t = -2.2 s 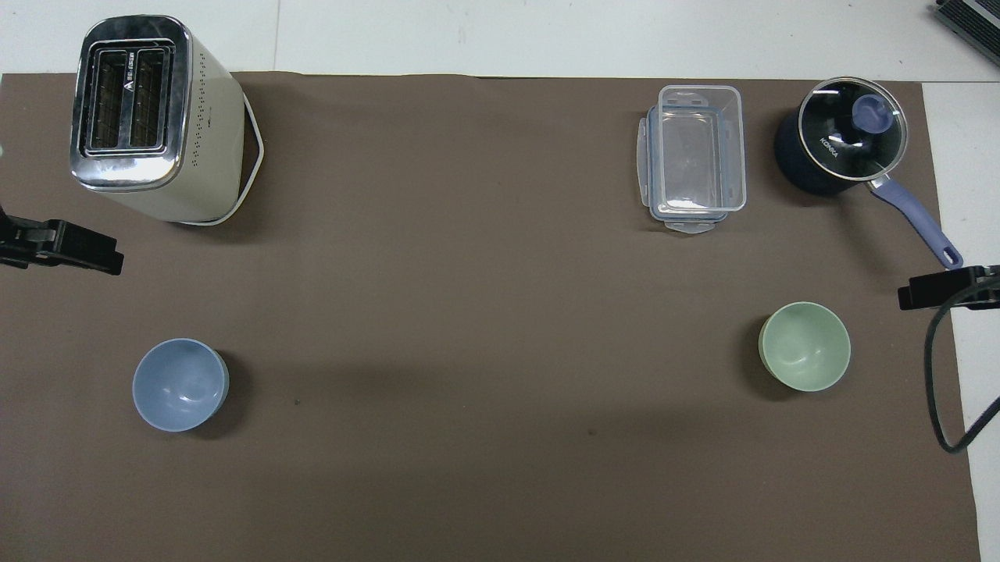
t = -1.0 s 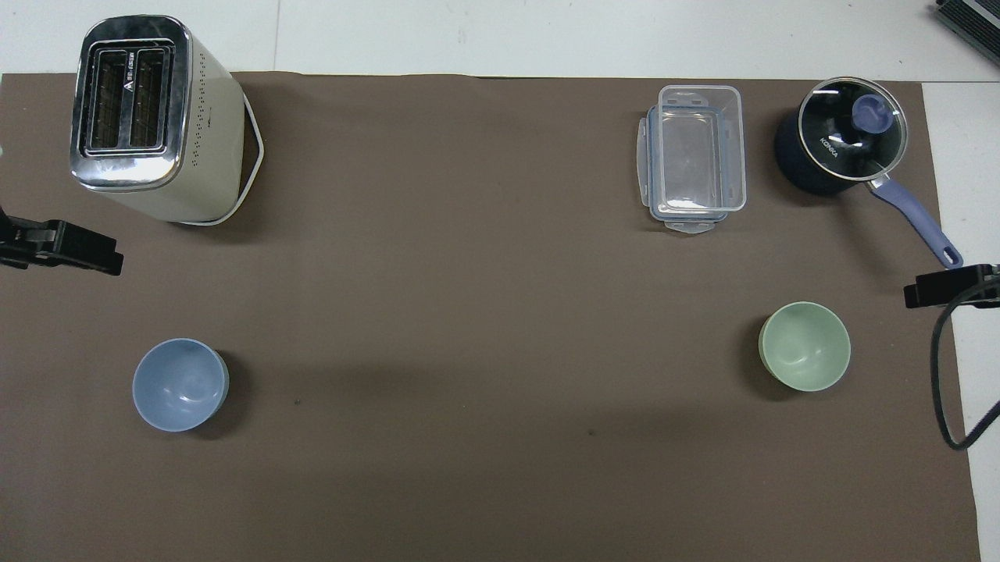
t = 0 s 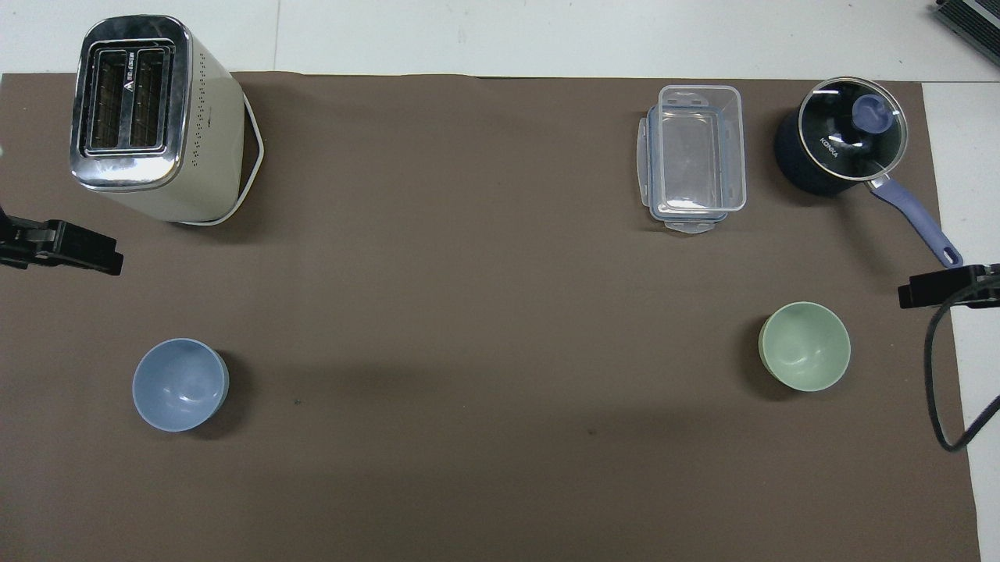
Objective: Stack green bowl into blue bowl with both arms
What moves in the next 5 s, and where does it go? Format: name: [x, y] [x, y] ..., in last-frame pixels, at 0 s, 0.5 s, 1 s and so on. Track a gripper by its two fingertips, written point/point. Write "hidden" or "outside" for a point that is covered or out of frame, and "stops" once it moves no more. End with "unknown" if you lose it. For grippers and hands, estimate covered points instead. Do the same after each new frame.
robot's left gripper: [111, 262]/[22, 257] [111, 262]/[22, 257] [111, 262]/[22, 258] [111, 263]/[22, 258] [110, 265]/[21, 260] [102, 269]/[13, 266] [114, 306]/[35, 302] [120, 332]/[49, 328] [132, 355]/[73, 349] [156, 374]/[104, 368] [154, 377]/[117, 374]

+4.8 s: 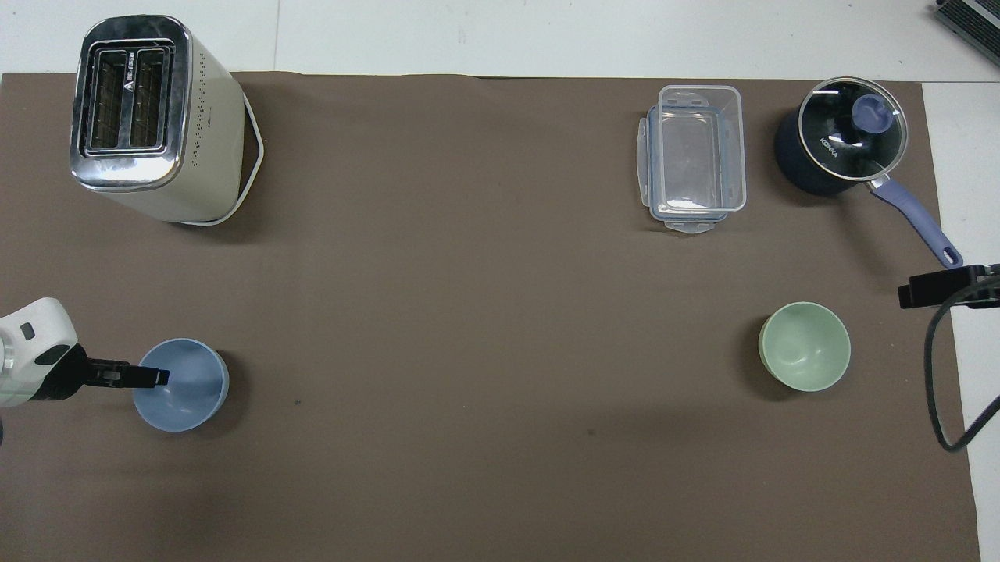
blue bowl: [180, 384] [180, 384] [184, 381] [183, 381] [194, 380] [310, 354] [389, 319] [445, 293] [463, 284] [470, 290] [477, 300]
robot's left gripper: [160, 374]/[115, 369] [154, 375]/[129, 373] [147, 376]/[145, 376] [136, 373]/[134, 373] [168, 367]/[166, 366] [274, 347]/[271, 347] [365, 314]/[363, 314] [409, 295]/[406, 295] [421, 286]/[418, 286] [434, 296]/[431, 296] [443, 306]/[434, 307]

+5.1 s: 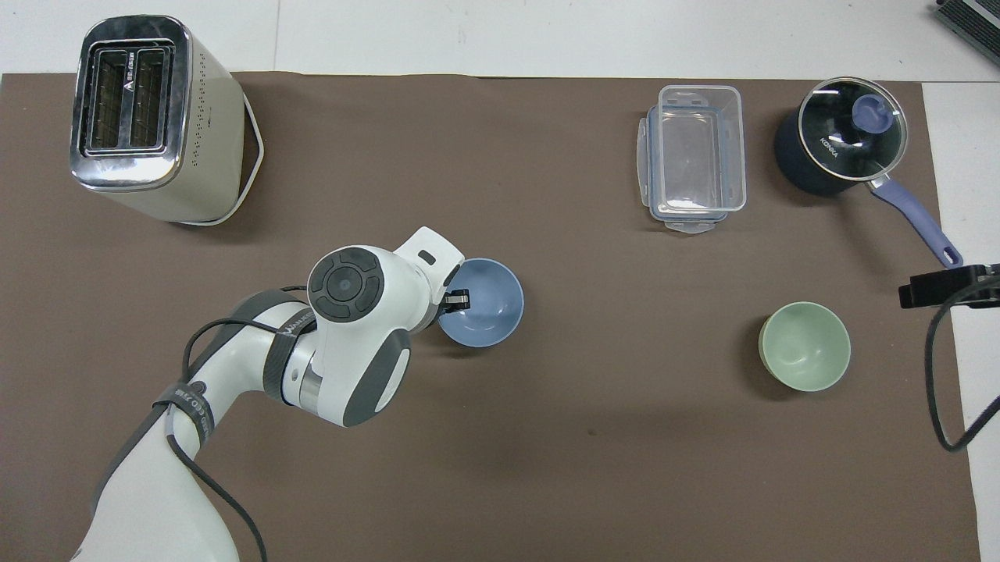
robot's left gripper: [447, 303]/[426, 306] [410, 272]/[350, 273] [257, 239]/[184, 231] [118, 223]/[36, 218] [107, 237]/[23, 231] [106, 258]/[21, 251] [111, 259]/[26, 250] [107, 259]/[21, 251] [110, 282]/[25, 274] stops
robot's right gripper: outside/[916, 295] outside/[916, 295] outside/[916, 295] outside/[916, 295] [995, 284]/[907, 285] [903, 291]/[832, 294] [881, 307]/[819, 313] [876, 316]/[819, 325] [879, 322]/[824, 332] [860, 326]/[828, 334] [844, 330]/[842, 331]

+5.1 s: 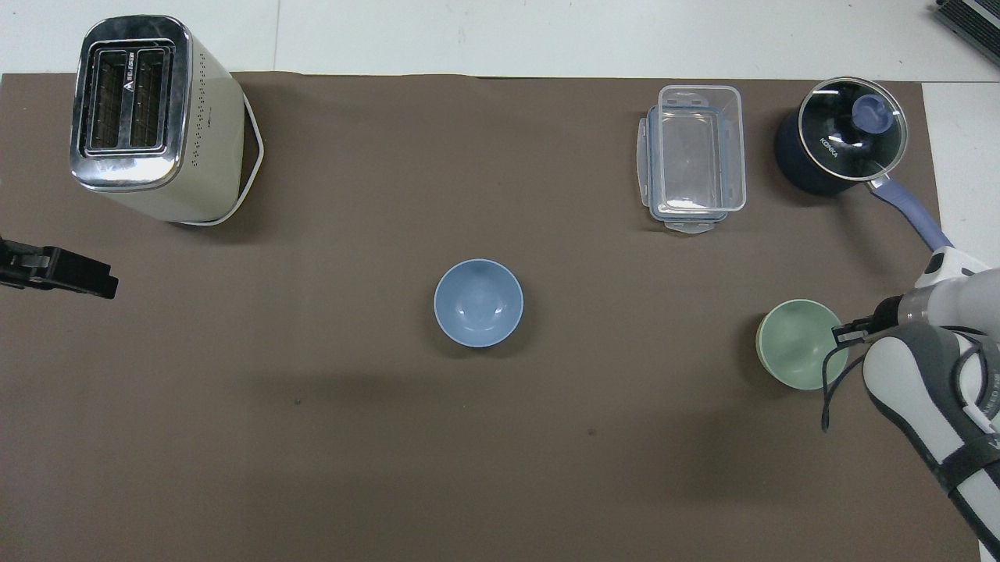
green bowl: [802, 343] [795, 324] [751, 300] [637, 285] [553, 284] [500, 281] [473, 282] [474, 288] [477, 295] stops
robot's right gripper: [845, 330]/[843, 330] [848, 301]/[845, 302] [765, 278]/[763, 278] [689, 282]/[687, 283] [596, 287]/[593, 287] [537, 288]/[534, 288] [523, 284]/[520, 284] [524, 290]/[521, 290] [526, 296]/[524, 296] stops

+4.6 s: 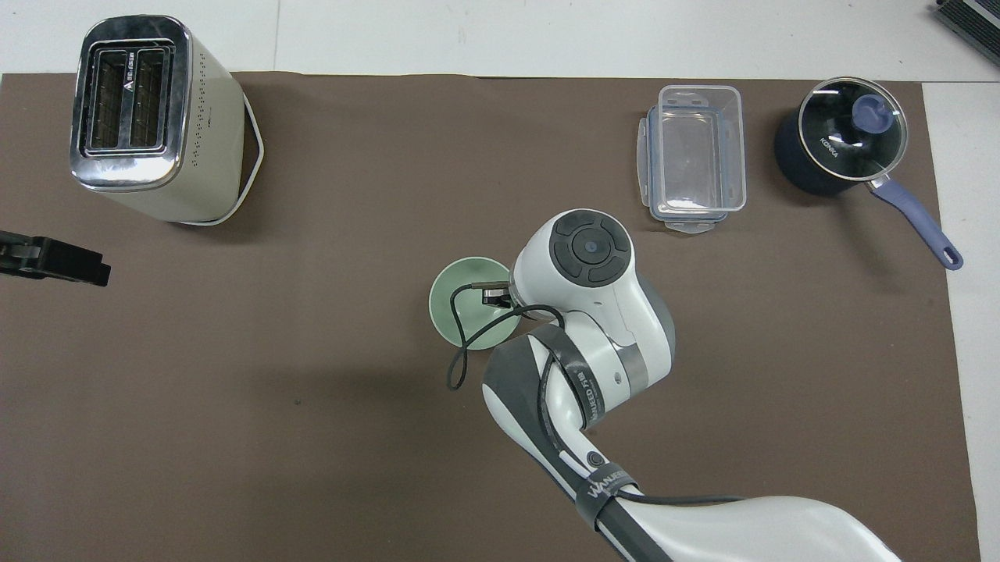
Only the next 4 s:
robot's right gripper: [523, 303]/[520, 303] [522, 302]/[520, 302] [525, 302]/[517, 302] [540, 294]/[514, 293] [645, 237]/[581, 227] [773, 251]/[699, 241] [899, 292]/[819, 278] [993, 300]/[903, 284] outside/[918, 284]

